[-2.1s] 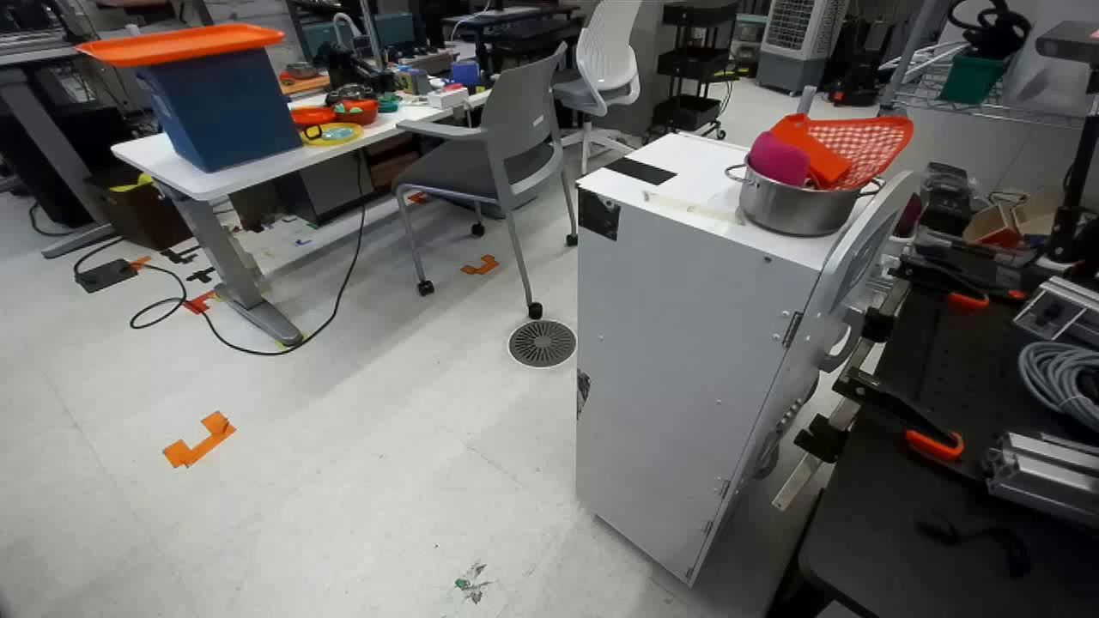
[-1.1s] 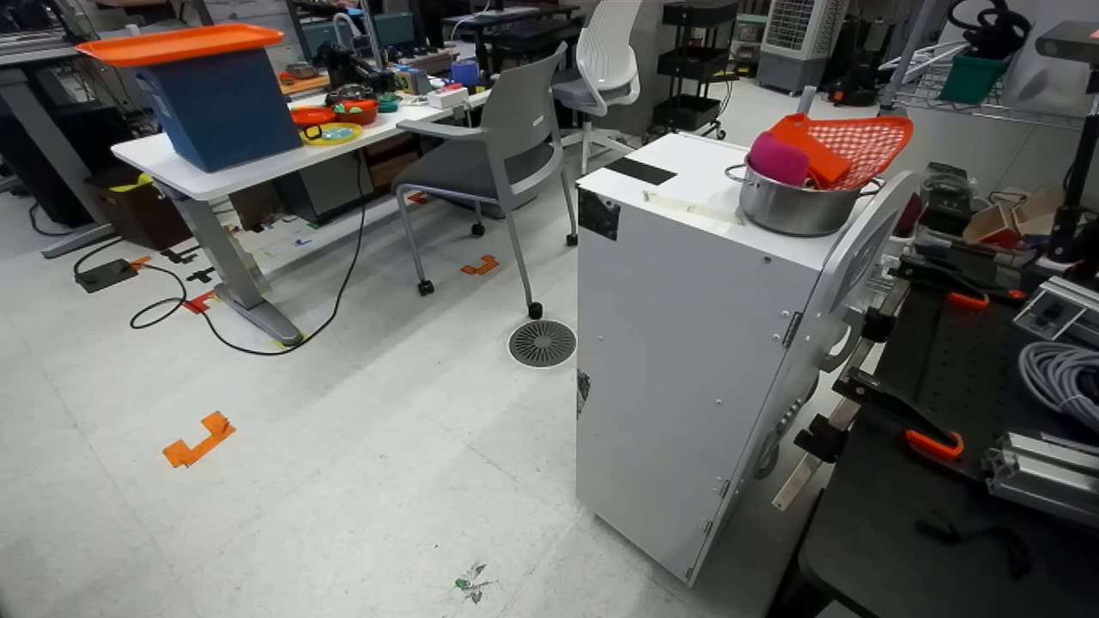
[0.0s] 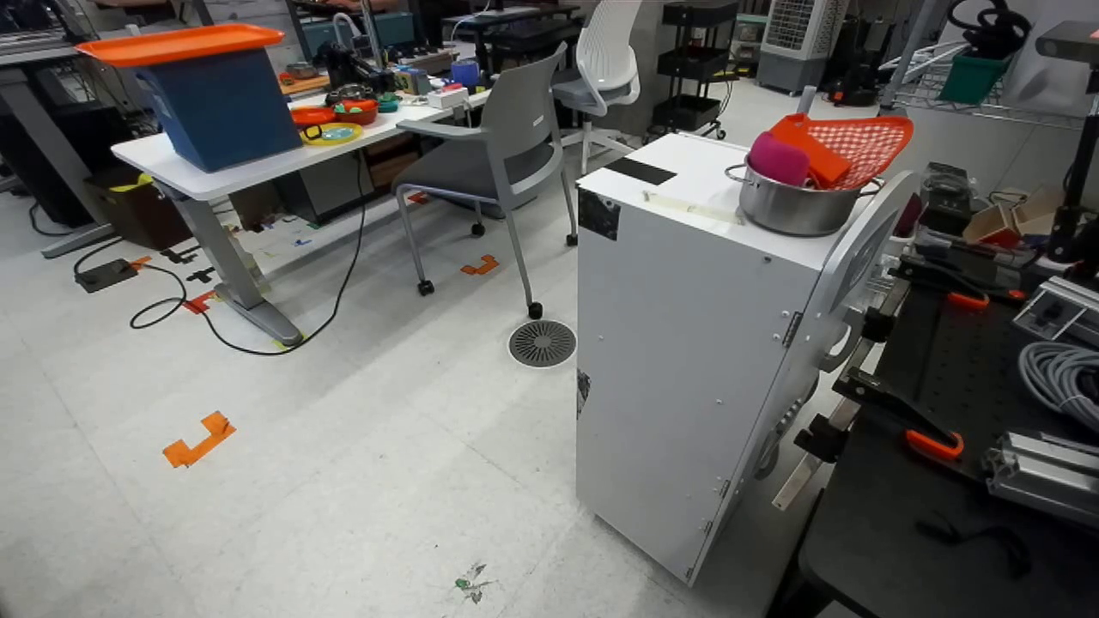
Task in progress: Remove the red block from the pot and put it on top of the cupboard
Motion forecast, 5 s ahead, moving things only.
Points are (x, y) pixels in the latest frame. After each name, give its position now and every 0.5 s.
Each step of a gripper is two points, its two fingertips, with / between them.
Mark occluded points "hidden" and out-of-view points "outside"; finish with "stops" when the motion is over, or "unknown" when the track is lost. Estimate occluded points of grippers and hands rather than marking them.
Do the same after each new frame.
gripper: outside outside outside outside outside outside outside outside outside outside outside/(884, 24)

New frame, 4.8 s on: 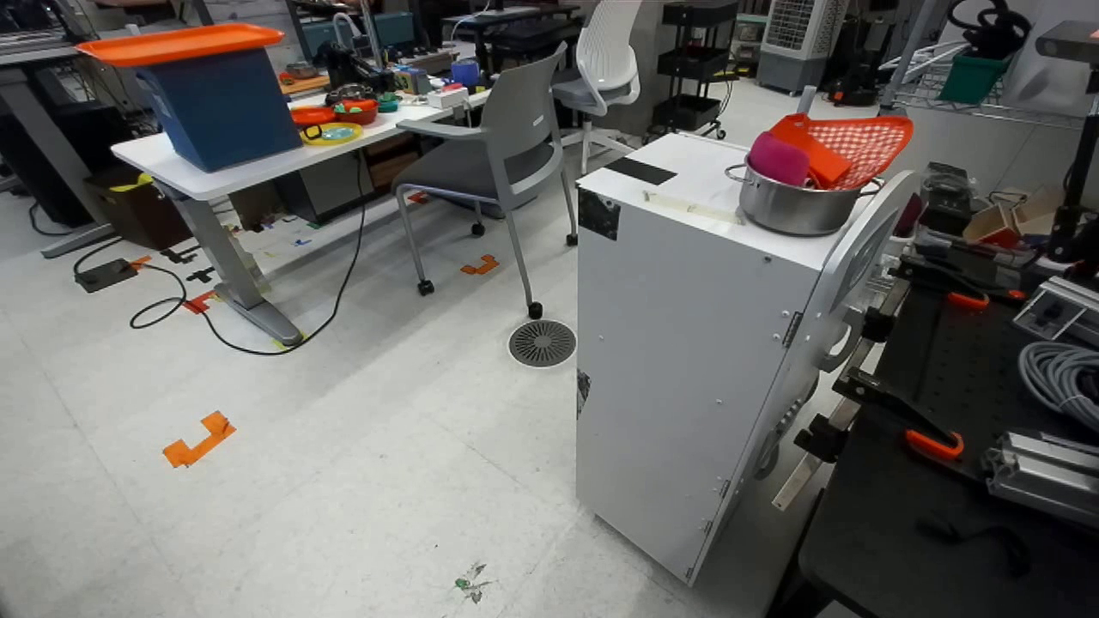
gripper: outside/(884, 9) (897, 15)/(879, 44) (894, 18)/(877, 46) (863, 30)/(848, 58) (855, 60)/(849, 90) (828, 74)/(822, 106) (829, 85)/(826, 118) (827, 109)/(827, 144) (820, 134)/(821, 162) (815, 154)/(816, 162) (810, 151)/(811, 158)

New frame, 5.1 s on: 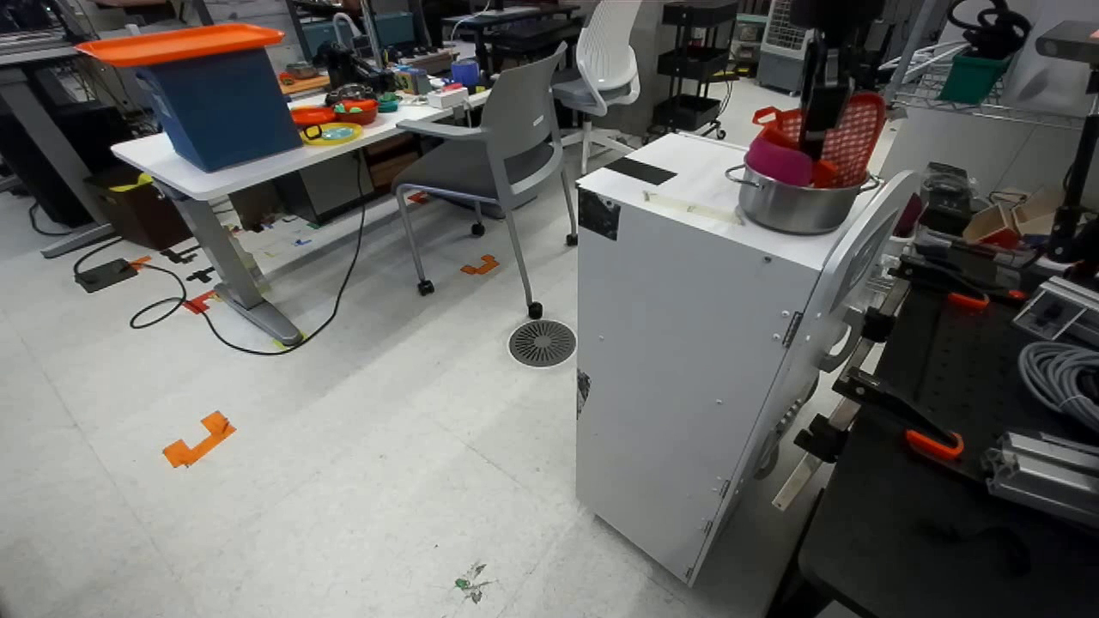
red block: (799, 156) (779, 142) (776, 129) (767, 99) (764, 65) (767, 68) (776, 94) (779, 120) (781, 132) (779, 145) (778, 158)
gripper: (807, 150)/(808, 157) (795, 137)/(796, 145) (793, 121)/(794, 129) (784, 92)/(783, 99) (781, 60)/(777, 66) (785, 65)/(779, 72) (792, 85)/(786, 93) (793, 110)/(787, 117) (794, 121)/(789, 129) (797, 120)/(788, 133) (805, 103)/(781, 137)

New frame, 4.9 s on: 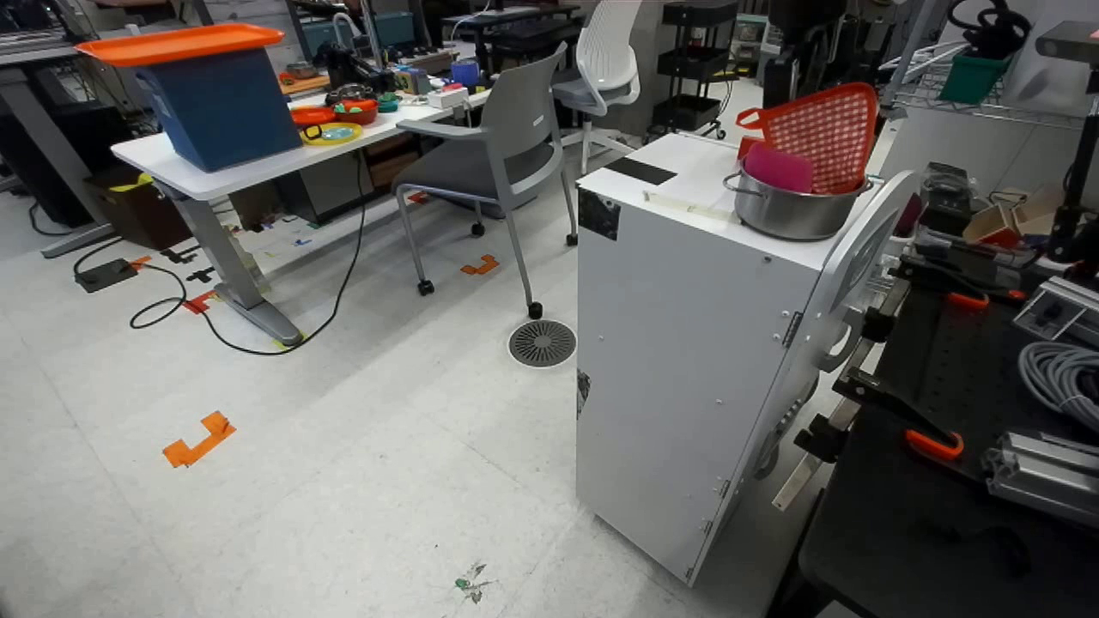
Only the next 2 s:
gripper: (804, 105)/(782, 137) (800, 90)/(771, 127) (791, 54)/(759, 84) (791, 42)/(759, 71) (782, 15)/(752, 32)

